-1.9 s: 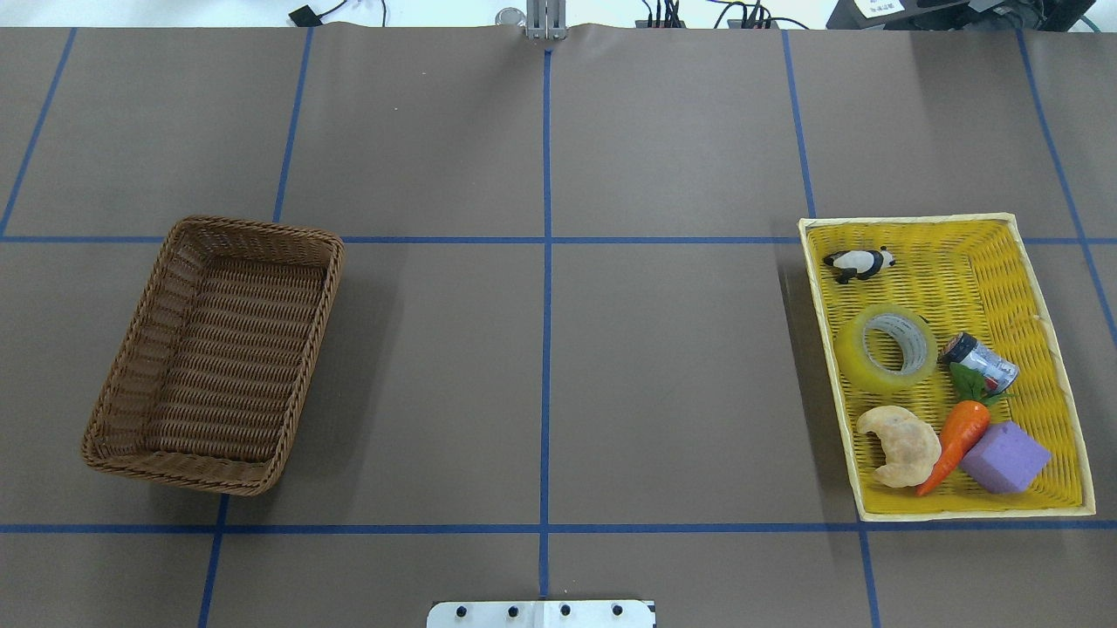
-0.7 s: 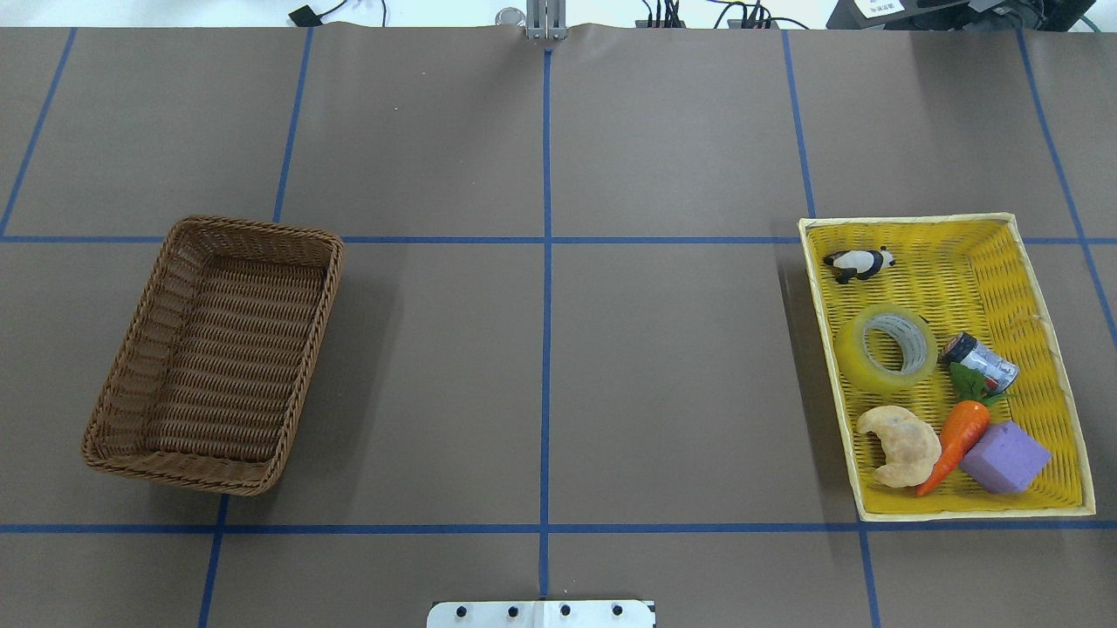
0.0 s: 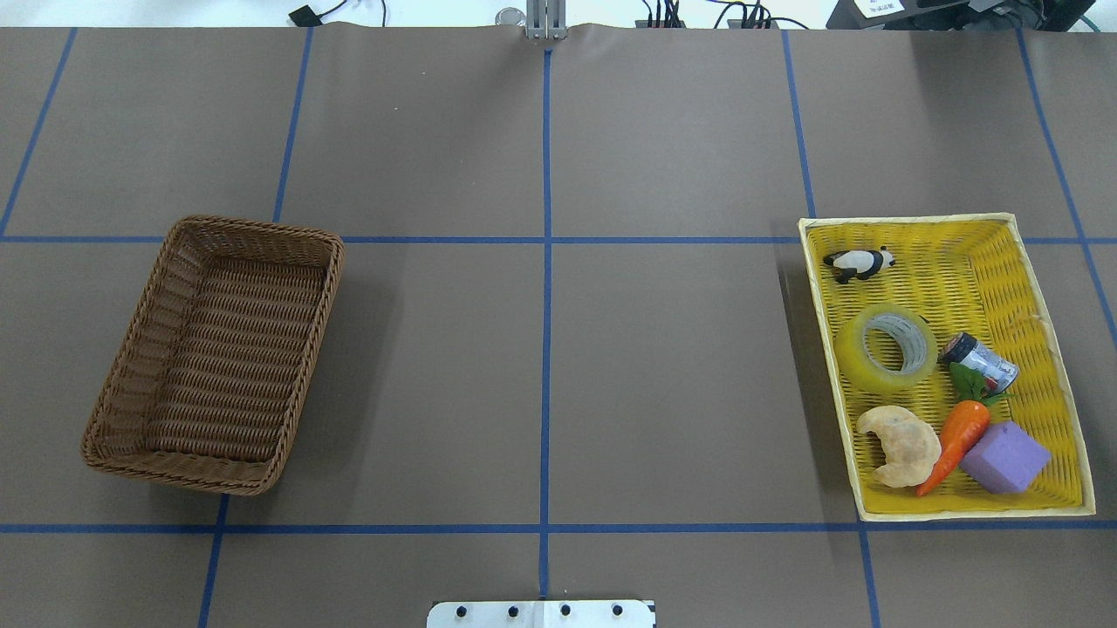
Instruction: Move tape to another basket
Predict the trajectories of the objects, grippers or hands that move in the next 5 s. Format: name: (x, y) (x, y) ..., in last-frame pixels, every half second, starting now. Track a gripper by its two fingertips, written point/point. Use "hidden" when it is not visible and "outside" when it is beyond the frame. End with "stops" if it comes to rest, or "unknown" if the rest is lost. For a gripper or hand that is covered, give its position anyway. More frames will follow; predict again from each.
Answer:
yellow tape roll: (887, 349) (887, 349) (887, 349) (887, 349) (887, 349) (888, 346) (901, 322) (903, 289) (834, 210) (731, 159) (665, 148)
robot's left gripper: outside outside outside outside outside outside outside outside outside outside (48, 36)/(104, 52)
robot's right gripper: outside (1016, 219)/(1073, 195) (915, 276)/(973, 252) (890, 312)/(942, 287) (891, 320)/(933, 297) (892, 335)/(920, 319) (905, 336)/(916, 329) (930, 280)/(942, 274) (859, 194)/(872, 191) (753, 156)/(767, 153) (675, 145)/(690, 143)

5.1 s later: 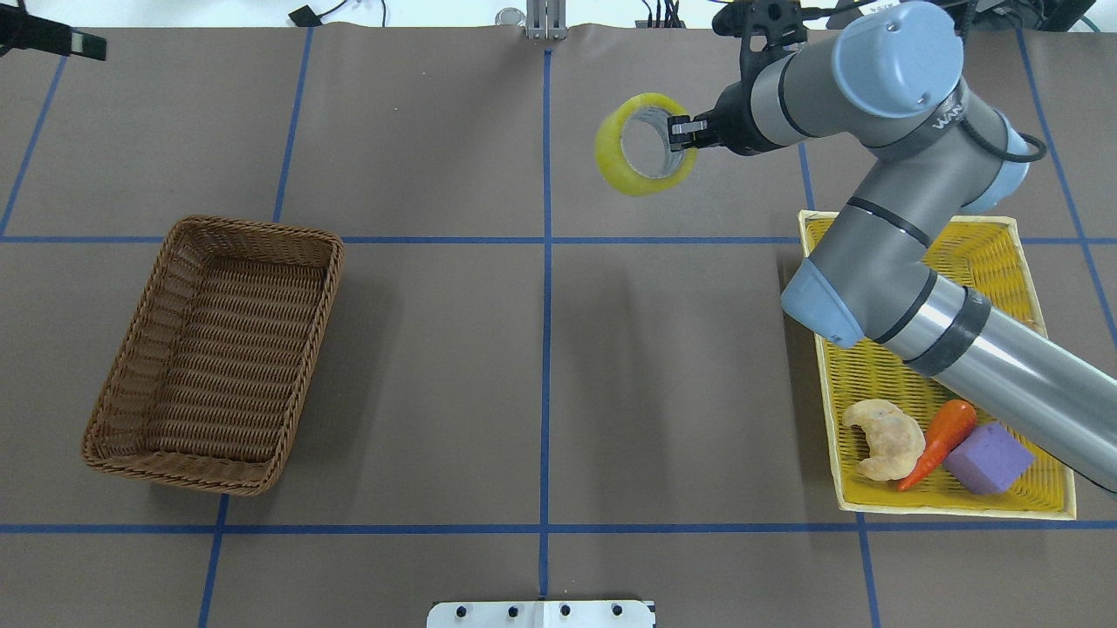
yellow tape roll: (646, 145) (595, 137) (536, 131) (505, 153) (483, 185) (476, 182) (472, 187) (464, 188) (438, 201) (354, 247) (253, 304)
robot's left gripper: (103, 39)/(156, 49) (287, 98)/(331, 107) (389, 137)/(432, 151) (405, 146)/(449, 159) (413, 145)/(458, 151) (423, 157)/(467, 157) (445, 168)/(471, 168) (438, 168)/(463, 169) (408, 188)/(431, 180) (328, 238)/(348, 224) (231, 294)/(246, 283)
robot's right gripper: (659, 143)/(673, 142) (613, 134)/(627, 134) (565, 133)/(580, 132) (526, 165)/(541, 164) (516, 182)/(531, 180) (507, 179)/(523, 177) (504, 175)/(547, 174) (541, 190)/(601, 189) (679, 106)/(741, 110) (857, 84)/(920, 77) (1039, 126)/(1098, 105)

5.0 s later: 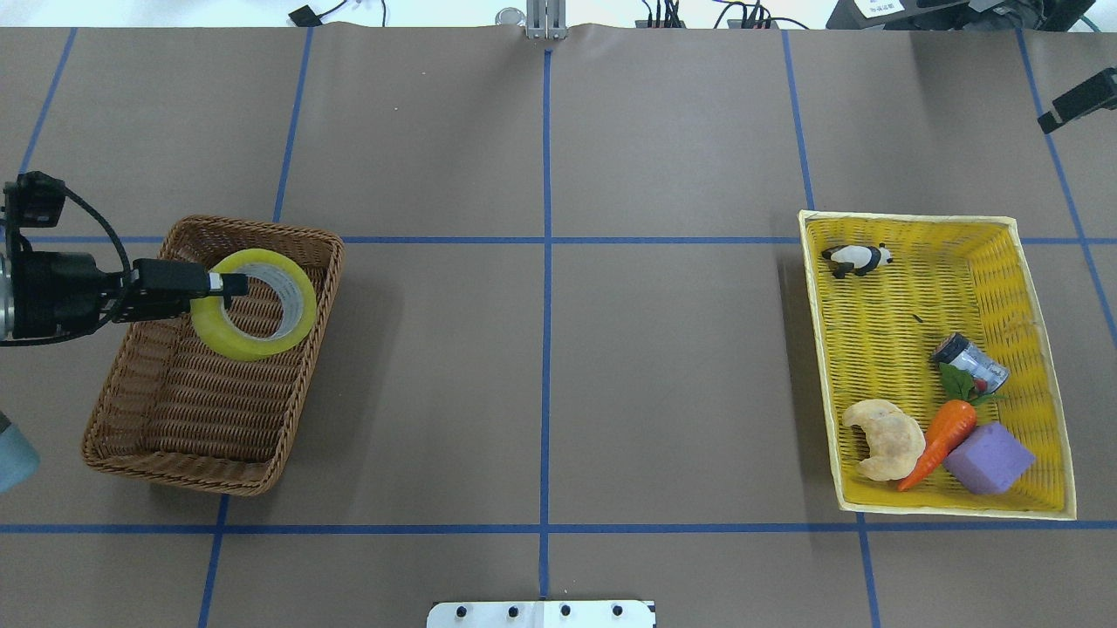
yellow tape roll: (253, 304) (221, 316) (196, 324) (192, 321) stops
robot's left gripper: (231, 294)/(246, 283) (199, 312)/(211, 305) (136, 296)/(156, 291) outside/(26, 245) outside outside outside outside outside outside outside
robot's right gripper: (1039, 126)/(1098, 105) (1085, 142)/outside (1087, 143)/outside (1089, 146)/outside (1098, 160)/outside (1101, 164)/outside (1103, 168)/outside (1103, 168)/outside (1107, 171)/outside outside outside

